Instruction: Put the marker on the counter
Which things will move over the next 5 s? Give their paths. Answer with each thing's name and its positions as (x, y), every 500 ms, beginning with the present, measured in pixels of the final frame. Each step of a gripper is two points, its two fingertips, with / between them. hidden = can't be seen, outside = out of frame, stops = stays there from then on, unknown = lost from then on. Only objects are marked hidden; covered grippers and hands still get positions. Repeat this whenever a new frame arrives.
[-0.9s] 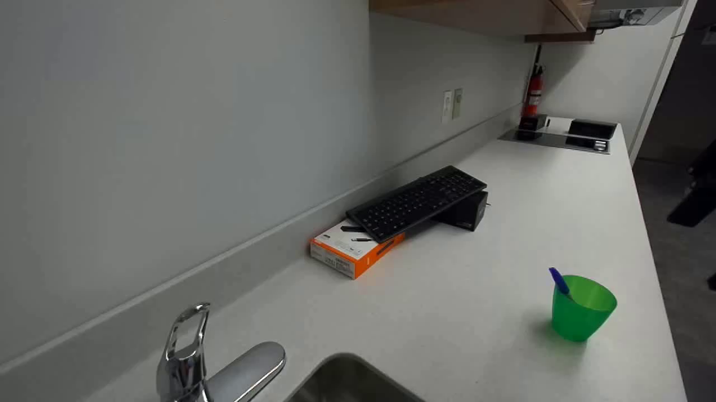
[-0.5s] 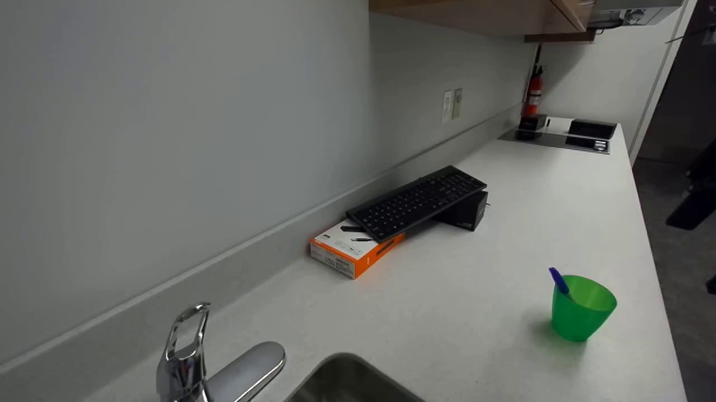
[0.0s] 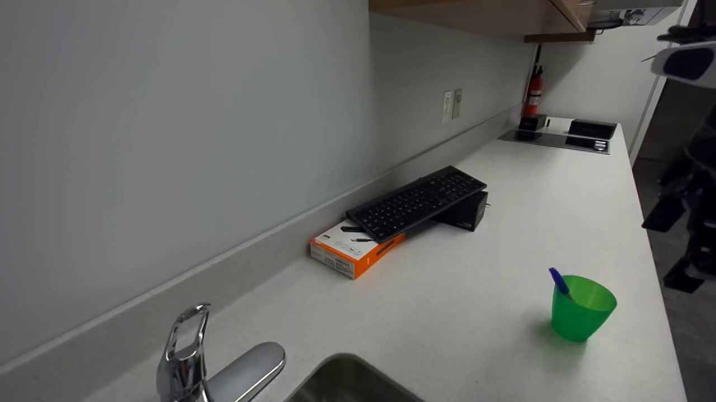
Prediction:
gray marker with blue cap: (569, 300) (569, 300) (569, 300) (570, 300) (576, 293) (582, 286) (579, 289) (562, 310) (546, 330) (524, 336) (516, 332)
black robot gripper: (649, 228)/(671, 286) (620, 243)/(623, 292) (596, 255)/(595, 293) (575, 266)/(569, 292) (574, 264)/(570, 282) (573, 261)/(570, 272) (566, 268)/(564, 274) (550, 287)/(548, 293) (535, 306)/(532, 313) (511, 309)/(507, 323) (502, 296)/(492, 329)

